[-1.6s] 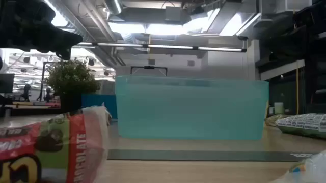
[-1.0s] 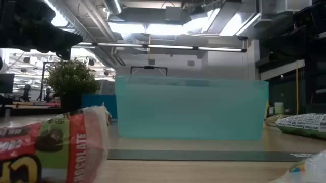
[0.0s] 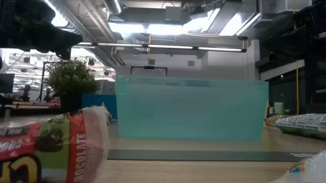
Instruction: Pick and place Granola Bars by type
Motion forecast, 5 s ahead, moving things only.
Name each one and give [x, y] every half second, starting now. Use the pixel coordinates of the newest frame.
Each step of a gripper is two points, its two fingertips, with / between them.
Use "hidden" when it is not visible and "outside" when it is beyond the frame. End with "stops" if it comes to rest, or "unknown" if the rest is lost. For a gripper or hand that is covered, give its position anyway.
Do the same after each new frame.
robot's left gripper: [81, 39]/[81, 39] [81, 39]/[81, 39] [81, 39]/[81, 39] [81, 39]/[81, 39] [81, 38]/[81, 38] [85, 33]/[85, 32] outside outside [112, 28]/[108, 23] [113, 71]/[97, 71] [104, 107]/[83, 109]

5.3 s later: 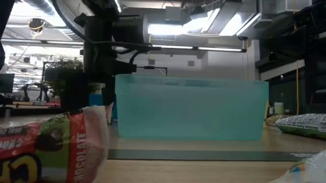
blue and red granola bar: [103, 116] [106, 98] [109, 80] [114, 60] [128, 30] [132, 28] [130, 65] hidden hidden hidden hidden
robot's left gripper: [105, 116]/[85, 119] [101, 117]/[91, 120] [91, 113]/[90, 113] [115, 55]/[114, 55] [126, 35]/[126, 35] [133, 30]/[133, 30] [129, 67]/[129, 67] [126, 95]/[127, 95] [127, 99]/[127, 99] stops

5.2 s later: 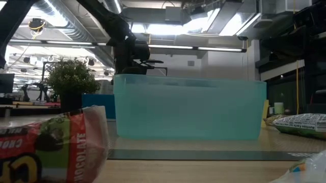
robot's left gripper: [126, 99]/[128, 98] [132, 71]/[134, 70] [130, 35]/[131, 32] [112, 19]/[111, 13] [80, 6]/outside outside outside outside outside outside outside

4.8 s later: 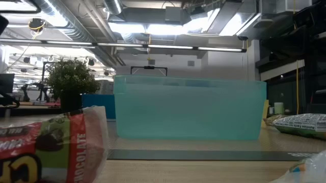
blue and red granola bar: hidden hidden hidden hidden hidden hidden [89, 21] [99, 27] [111, 34] [121, 42] [123, 53]
robot's left gripper: outside outside outside outside outside [28, 41]/[27, 33] [80, 23]/[79, 16] [109, 20]/[109, 15] [120, 33]/[121, 30] [121, 41]/[122, 39] [126, 40]/[127, 38]

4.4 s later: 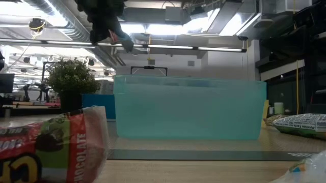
blue and red granola bar: [121, 40] [122, 51] [124, 63] [125, 74] hidden hidden hidden hidden hidden hidden hidden
robot's left gripper: [121, 40]/[122, 37] [125, 38]/[125, 37] [126, 57]/[127, 56] [126, 74]/[127, 73] [126, 89]/[126, 88] [123, 101]/[123, 101] [121, 107]/[121, 107] [116, 97]/[117, 96] [118, 59]/[120, 55] [104, 16]/[99, 4] outside

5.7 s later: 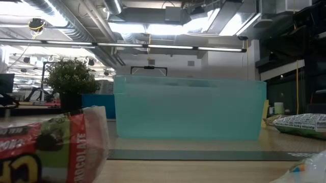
blue and red granola bar: hidden hidden hidden hidden hidden hidden [9, 10] hidden [101, 3] [108, 19] [116, 38]
robot's left gripper: outside outside outside outside outside outside outside outside outside [121, 11]/[121, 11] [127, 44]/[127, 44]

